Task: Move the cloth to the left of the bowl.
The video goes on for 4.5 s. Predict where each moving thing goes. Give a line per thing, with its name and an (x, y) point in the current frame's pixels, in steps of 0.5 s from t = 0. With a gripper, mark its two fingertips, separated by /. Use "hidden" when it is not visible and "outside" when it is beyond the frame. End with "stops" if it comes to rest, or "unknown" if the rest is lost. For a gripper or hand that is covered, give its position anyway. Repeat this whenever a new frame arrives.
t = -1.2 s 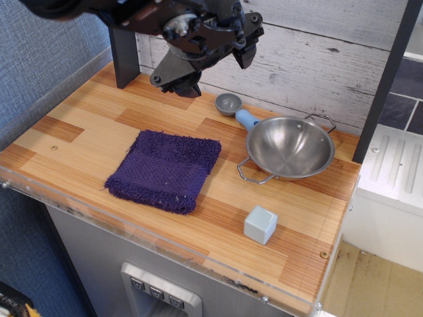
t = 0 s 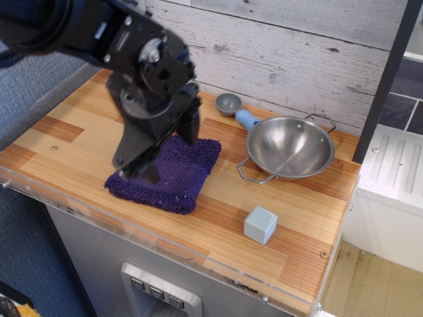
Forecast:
purple cloth: (165, 170) (165, 170) (165, 170) (164, 167) (164, 157) (157, 127) (164, 102) (166, 106) stops
black robot gripper: (155, 182)/(191, 143) (164, 196)/(189, 153) (173, 185)/(194, 146) (172, 185)/(191, 150) (172, 174)/(189, 141) (165, 142)/(180, 115) (171, 115)/(184, 89) (174, 118)/(188, 91) (169, 108)/(184, 79) (133, 81)/(155, 49)

